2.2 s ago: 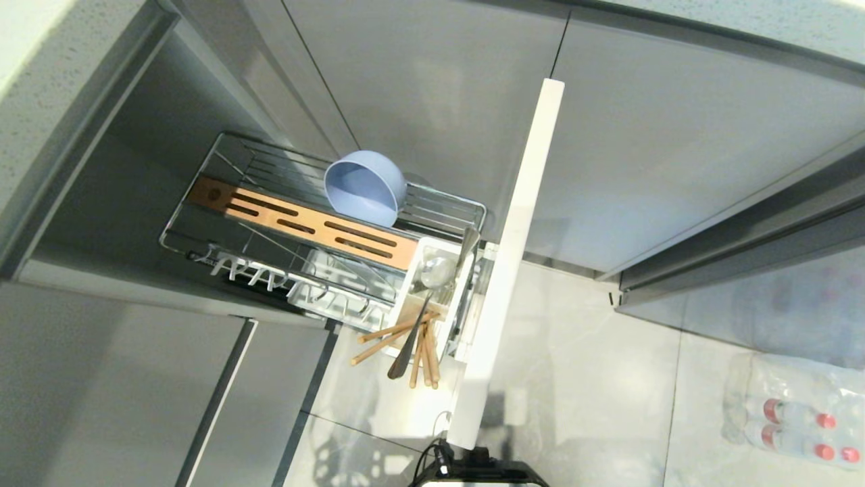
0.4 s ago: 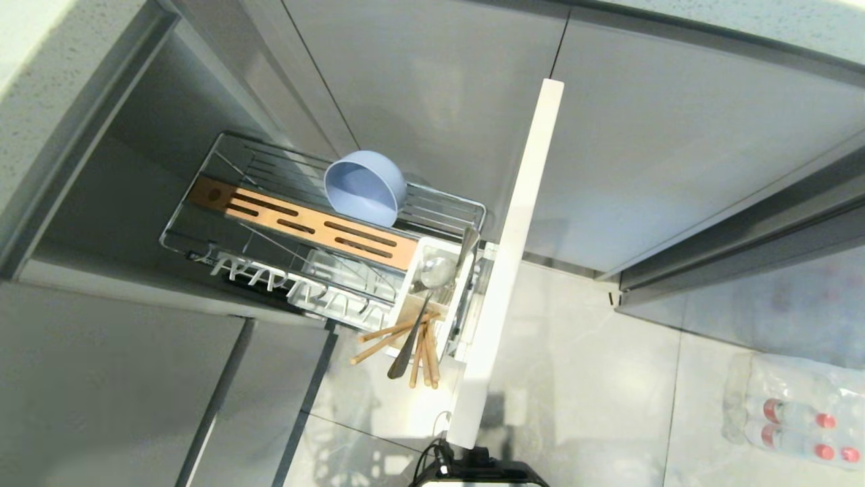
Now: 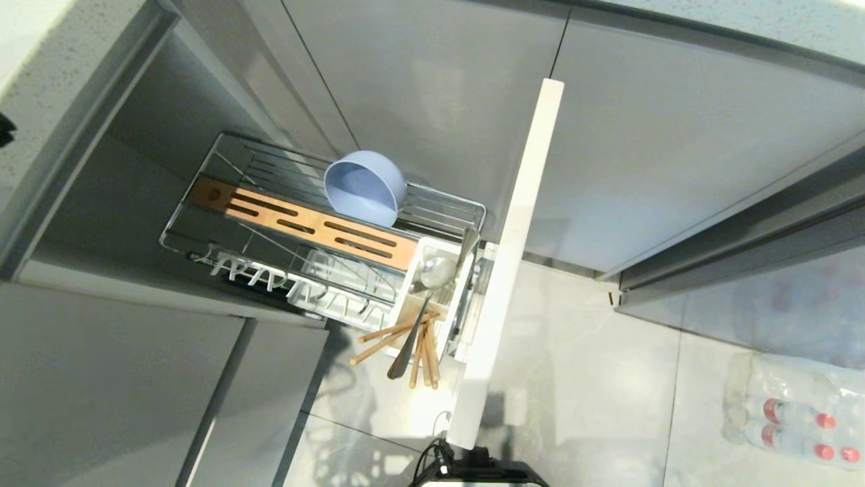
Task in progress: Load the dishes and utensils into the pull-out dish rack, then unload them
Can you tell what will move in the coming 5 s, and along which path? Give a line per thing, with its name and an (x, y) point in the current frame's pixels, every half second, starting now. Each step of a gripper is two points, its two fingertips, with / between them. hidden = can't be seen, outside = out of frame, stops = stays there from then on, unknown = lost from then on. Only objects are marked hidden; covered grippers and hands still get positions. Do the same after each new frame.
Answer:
blue bowl: (365, 188) (365, 188) (365, 188) (365, 188) (365, 188) (365, 188) (365, 188) (365, 188) (365, 188) (358, 185) (347, 180)
robot's left gripper: outside (124, 152)/(126, 150) (232, 169)/(234, 168) (296, 193)/(324, 176) (320, 206)/(383, 170) (322, 192)/(390, 151) (341, 190)/(408, 150) (354, 189)/(417, 151) (351, 190)/(414, 153) (355, 187)/(409, 156) (380, 170)/(382, 168)

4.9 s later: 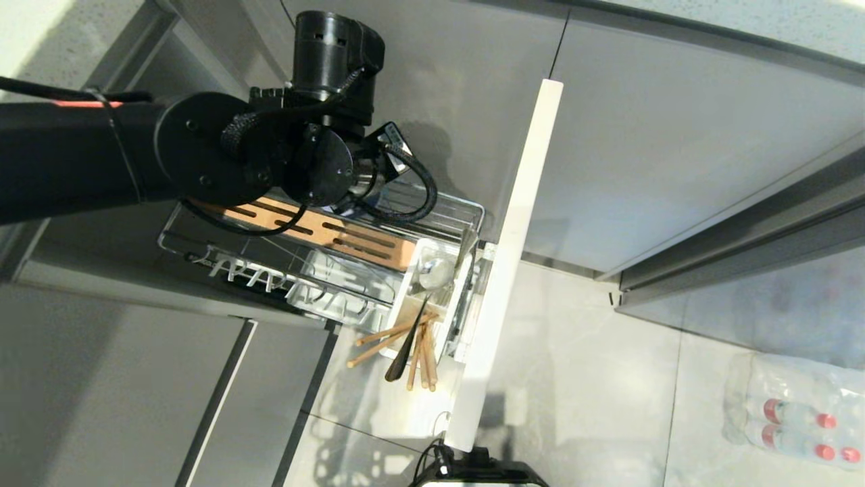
blue bowl: (349, 180) (334, 172) (306, 124) hidden hidden hidden hidden hidden hidden hidden hidden
robot's left gripper: (378, 171)/(384, 167) (377, 162)/(379, 161) (365, 104)/(367, 102) outside outside outside outside stops

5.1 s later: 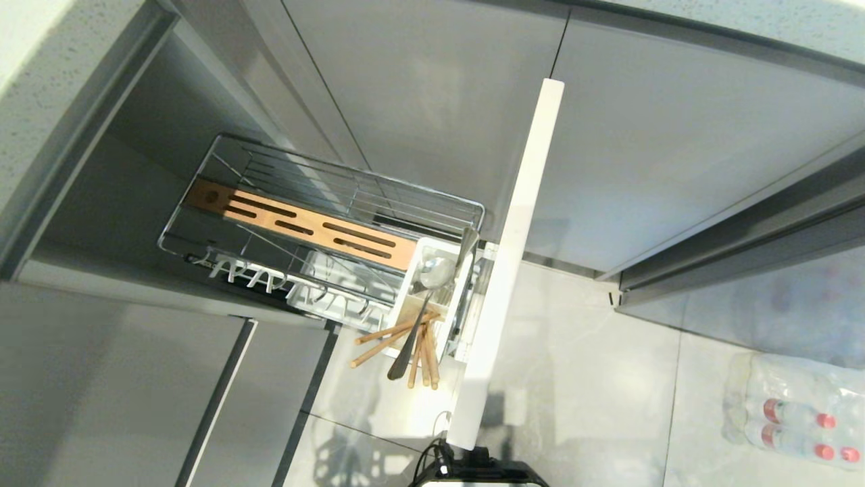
robot's left gripper: outside outside outside outside outside outside outside outside outside (135, 131)/(136, 130) (275, 185)/(277, 185)

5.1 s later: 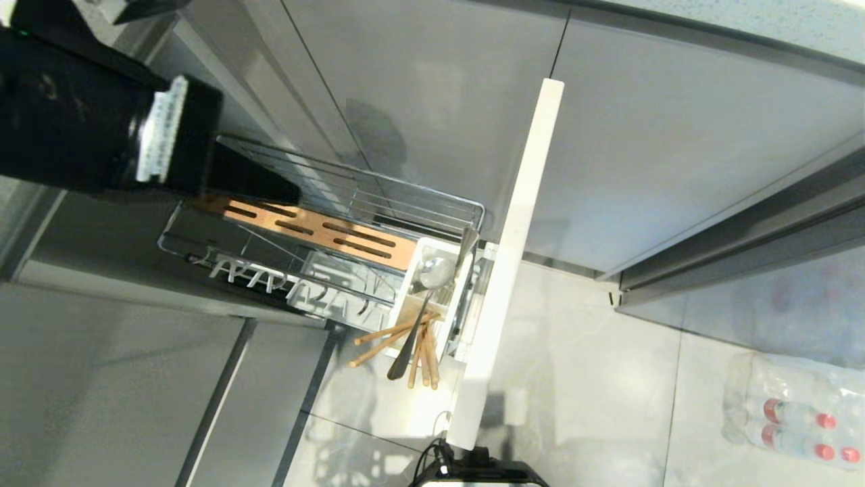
robot's left gripper: (292, 193)/(294, 193) (370, 273)/(372, 273) (377, 301)/(379, 301) (391, 324)/(426, 327) (385, 316)/(448, 317) (381, 305)/(453, 302) (388, 296)/(462, 288) (395, 291)/(471, 274) (411, 309)/(486, 285) (405, 323)/(480, 299) (394, 319)/(468, 294)

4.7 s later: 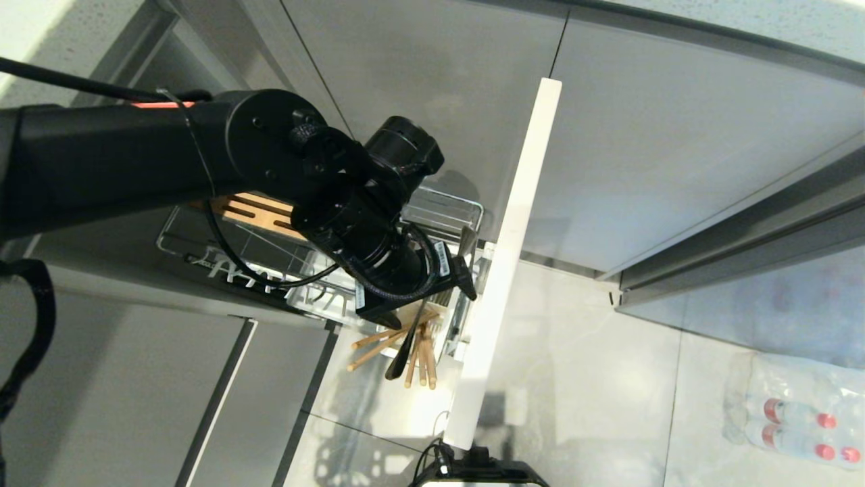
metal spoon: (418, 314) (416, 314) (417, 314) (419, 314) (419, 314) (438, 311) (439, 311) (422, 286) (412, 279) stops
robot's left gripper: (399, 321)/(473, 297) (392, 316)/(466, 290) (397, 318)/(471, 291) (406, 325)/(480, 295) (408, 327)/(478, 299) (442, 315)/(444, 315) (442, 314)/(443, 314) (431, 292)/(433, 292) (422, 278)/(424, 278) (412, 289)/(437, 278) (405, 308)/(461, 284)

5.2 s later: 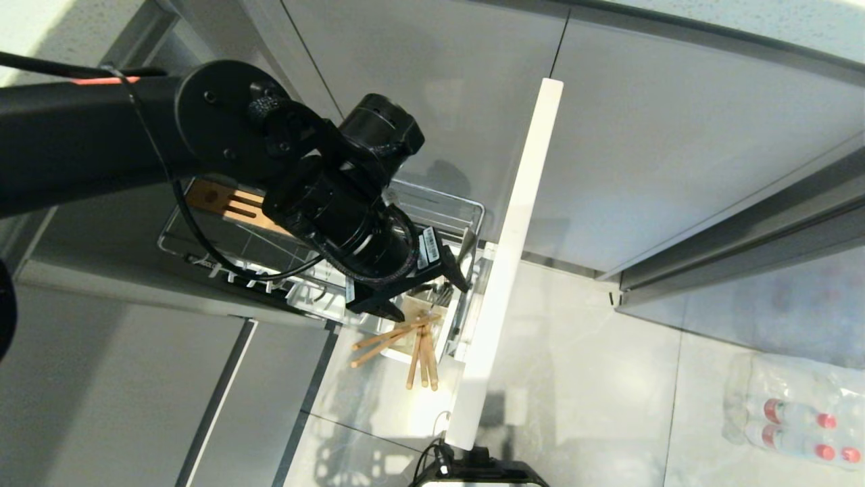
metal spoon: (418, 283) (418, 283) (419, 283) (422, 284) (427, 288) (422, 282) (412, 272) (401, 253) (386, 234) (366, 208) (351, 188)
metal fork: (458, 266) (458, 266) (458, 266) (458, 266) (434, 280) (429, 274) (418, 264) (406, 247) (392, 230) (372, 201) (357, 179)
robot's left gripper: (405, 314)/(467, 288) (407, 324)/(476, 297) (408, 328)/(479, 300) (424, 323)/(464, 307) (443, 315)/(445, 314) (439, 305)/(440, 304) (428, 286)/(430, 285) (412, 256)/(414, 255) (393, 233)/(395, 232) (375, 213)/(377, 211) (323, 157)/(325, 155)

